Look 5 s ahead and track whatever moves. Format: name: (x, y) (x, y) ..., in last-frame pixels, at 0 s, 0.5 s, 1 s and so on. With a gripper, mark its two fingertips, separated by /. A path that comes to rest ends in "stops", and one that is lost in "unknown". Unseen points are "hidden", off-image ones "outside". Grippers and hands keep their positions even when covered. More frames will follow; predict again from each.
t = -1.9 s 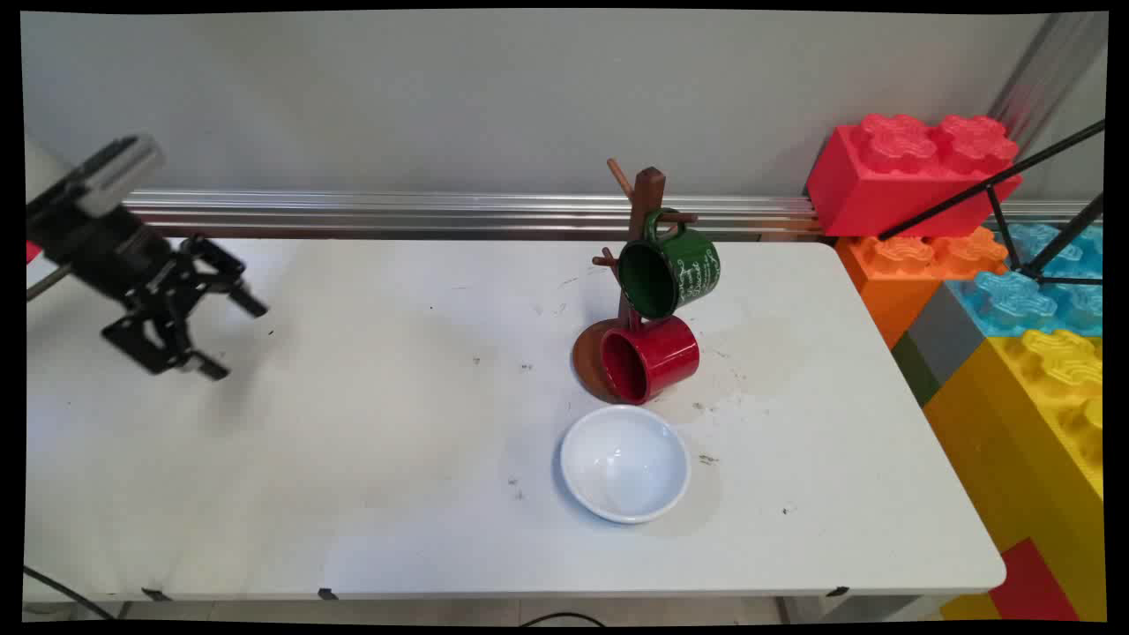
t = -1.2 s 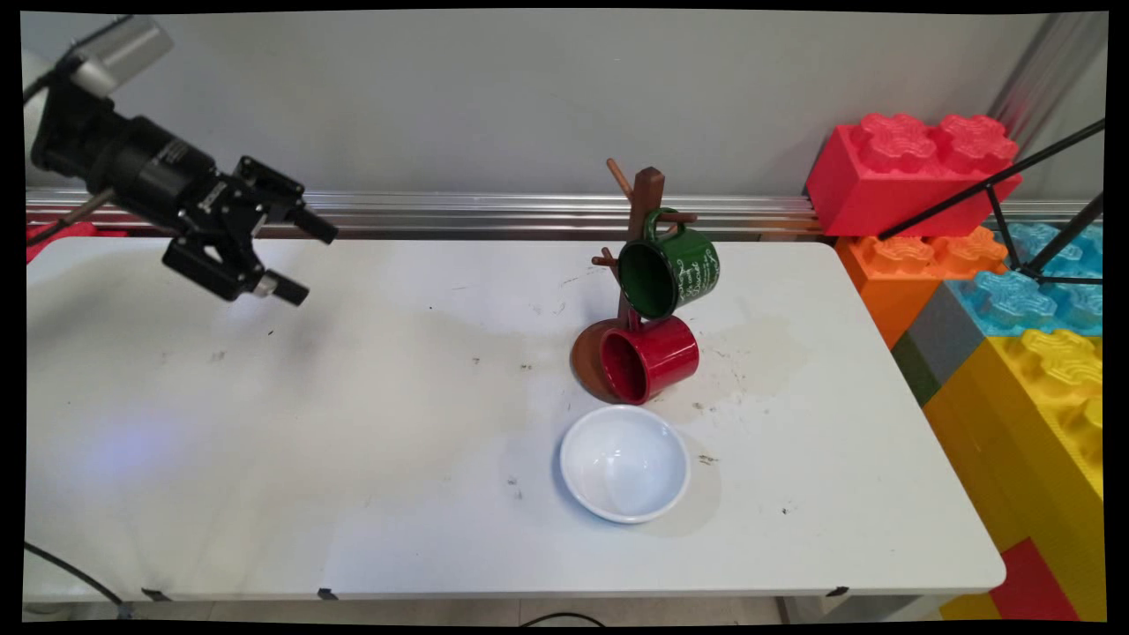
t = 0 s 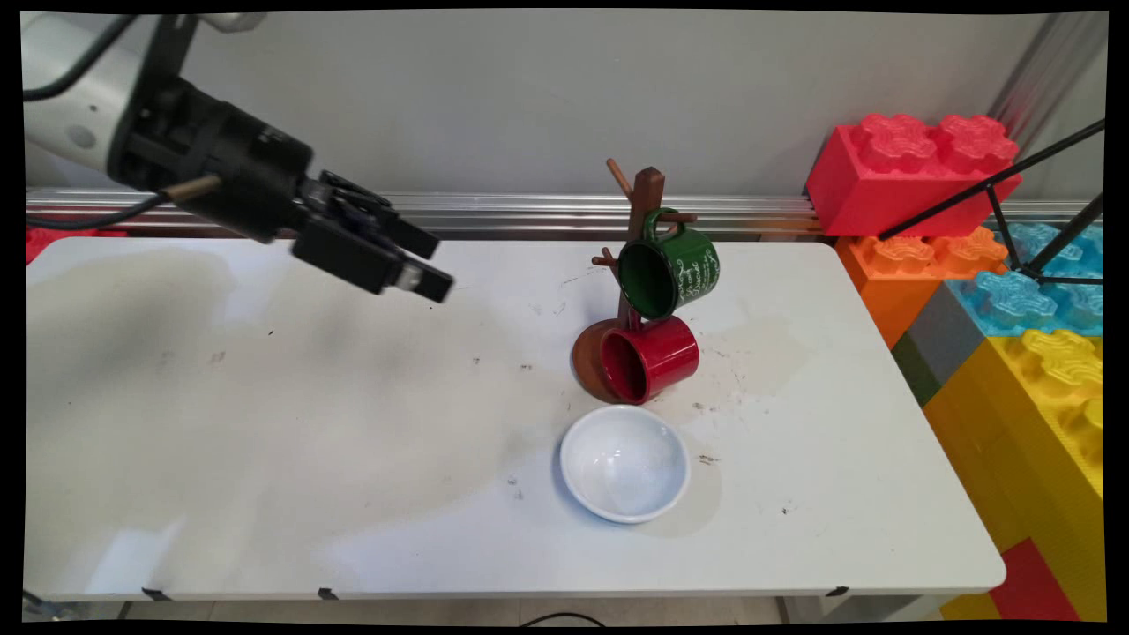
black two-finger gripper: (448, 289)/(436, 249) (533, 285)/(494, 255) (591, 303)/(540, 270) (627, 324)/(576, 288) (666, 319)/(612, 281) (696, 308)/(635, 272) (726, 296)/(658, 264) (744, 289)/(671, 259) (748, 288)/(674, 259) (734, 284)/(685, 265) (718, 281)/(697, 271)

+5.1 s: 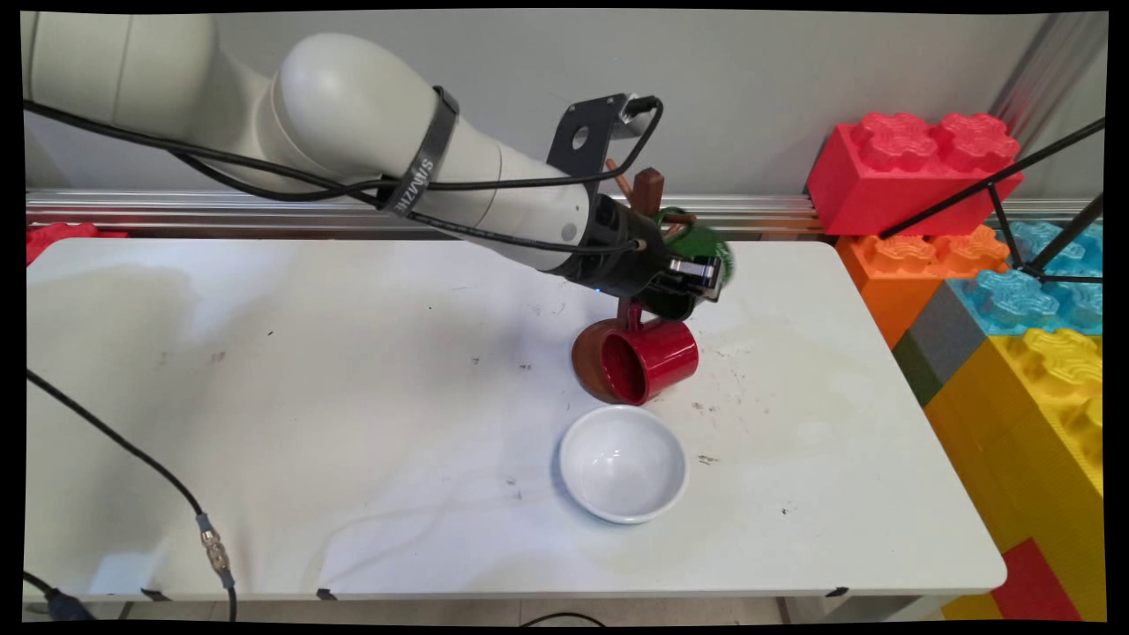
green mug with white lettering: (683, 268) (678, 271) (690, 273) (704, 270) (729, 275) (712, 282) (633, 294) (545, 289) (467, 280) (417, 288) (402, 340)
black two-finger gripper: (716, 280)/(699, 272) (710, 284)/(694, 275) (720, 282)/(704, 275) (738, 275)/(721, 270) (766, 279)/(748, 273) (748, 292)/(731, 286) (661, 317)/(648, 306) (560, 318)/(554, 305) (466, 310)/(468, 298) (406, 320)/(412, 307) (392, 370)/(397, 358)

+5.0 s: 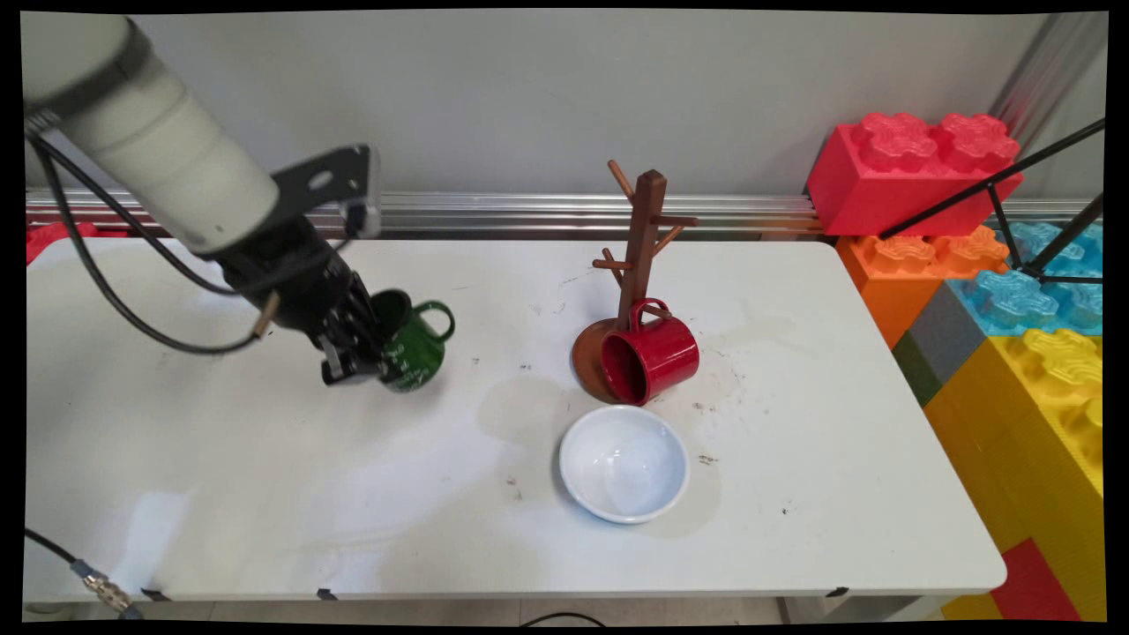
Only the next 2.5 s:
green mug with white lettering: (402, 340) (414, 377) (426, 403) (438, 421) (444, 430) (449, 434)
black two-finger gripper: (392, 370)/(397, 358) (405, 408)/(408, 396) (417, 434)/(420, 422) (431, 452)/(433, 440) (437, 462)/(439, 450) (444, 464)/(446, 451)

